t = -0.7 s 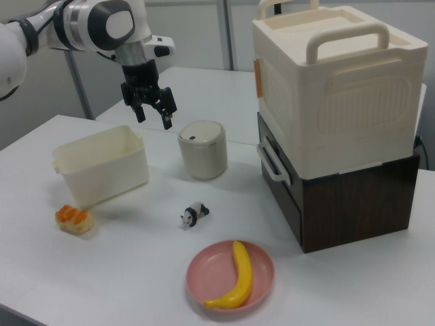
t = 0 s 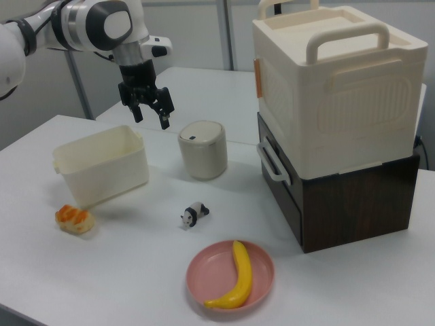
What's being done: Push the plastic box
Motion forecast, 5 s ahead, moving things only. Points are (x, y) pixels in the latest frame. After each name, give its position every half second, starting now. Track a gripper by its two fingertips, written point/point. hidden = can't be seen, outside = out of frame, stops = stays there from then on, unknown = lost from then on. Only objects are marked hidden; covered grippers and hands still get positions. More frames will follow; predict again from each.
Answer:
cream plastic box: (103, 166) (103, 166) (103, 166) (103, 166) (103, 166) (103, 166) (101, 162) (99, 157) stops
black robot gripper: (139, 121)/(165, 128) (136, 128)/(166, 130) (133, 136)/(168, 132) (125, 146)/(161, 138) (108, 159)/(144, 150) (92, 172)/(126, 162) (88, 173)/(121, 162) (88, 170)/(119, 159) (94, 164)/(124, 150) (105, 157)/(134, 144) (125, 148)/(154, 142)

